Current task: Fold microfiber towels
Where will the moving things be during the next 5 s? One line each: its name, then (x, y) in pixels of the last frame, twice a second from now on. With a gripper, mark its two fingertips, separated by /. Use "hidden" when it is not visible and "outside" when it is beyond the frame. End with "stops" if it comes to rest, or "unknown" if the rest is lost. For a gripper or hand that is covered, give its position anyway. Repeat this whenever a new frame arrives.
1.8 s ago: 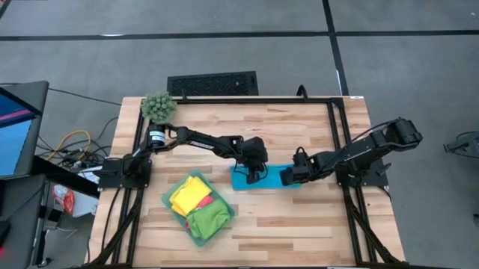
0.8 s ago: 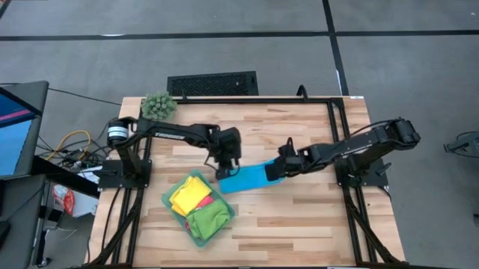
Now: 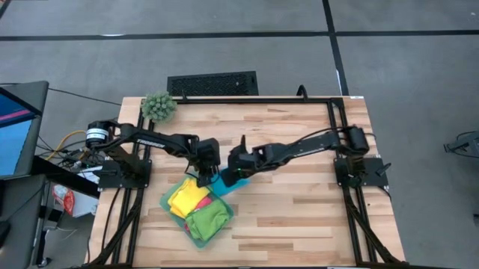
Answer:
robot's left gripper: (213, 176)/(213, 176) (213, 176)/(213, 176) (211, 176)/(211, 176) (206, 167)/(206, 167) (216, 170)/(216, 170) (215, 177)/(215, 177) (215, 177)/(215, 177) (215, 177)/(215, 177) (216, 177)/(216, 177) (216, 177)/(216, 177) (216, 170)/(216, 170)
robot's right gripper: (233, 172)/(233, 172) (219, 184)/(220, 183) (215, 186)/(219, 183) (217, 178)/(225, 173) (236, 179)/(244, 173) (237, 183)/(243, 178) (225, 182)/(231, 176) (238, 180)/(242, 176) (224, 186)/(227, 181) (226, 193)/(228, 189) (234, 176)/(237, 173)

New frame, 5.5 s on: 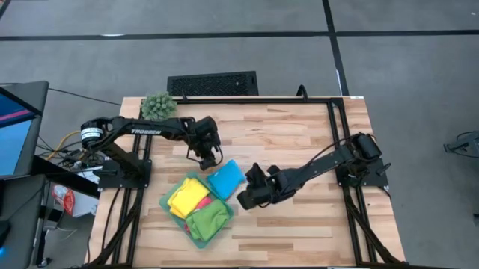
blue microfiber towel: (225, 179) (225, 179) (227, 179) (229, 173) (215, 174) (191, 180) (181, 194) (179, 199) (176, 196) stops
robot's left gripper: (215, 160)/(216, 164) (220, 164)/(224, 175) (222, 172)/(224, 179) (226, 176)/(226, 176) (229, 161)/(229, 161) (188, 175)/(188, 175) (181, 190)/(181, 190) (177, 194)/(178, 195) (173, 193)/(178, 197) (170, 186)/(175, 191) (171, 157)/(171, 167)
robot's right gripper: (247, 184)/(250, 181) (261, 191)/(265, 188) (264, 192)/(268, 189) (273, 192)/(277, 190) (281, 191)/(285, 188) (283, 189)/(287, 186) (283, 189)/(287, 186) (283, 189)/(287, 186) (281, 183)/(284, 180) (278, 168)/(282, 164) (290, 123)/(295, 119)

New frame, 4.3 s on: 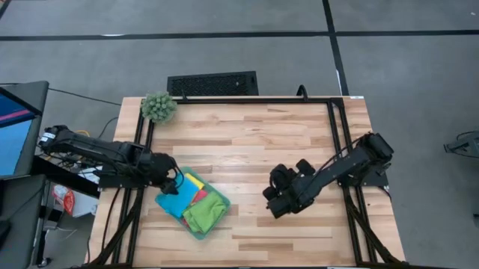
robot's left gripper: (174, 190)/(178, 194) (168, 173)/(172, 180) (158, 124)/(157, 138) (148, 127)/(146, 136) (172, 146)/(172, 152) (187, 161)/(184, 167) (187, 157)/(185, 166) stops
robot's right gripper: (279, 176)/(282, 172) (274, 151)/(278, 148) (317, 102)/(321, 99) (339, 101)/(342, 99) (317, 132)/(319, 130) (322, 153)/(320, 148) (301, 166)/(300, 161) stops

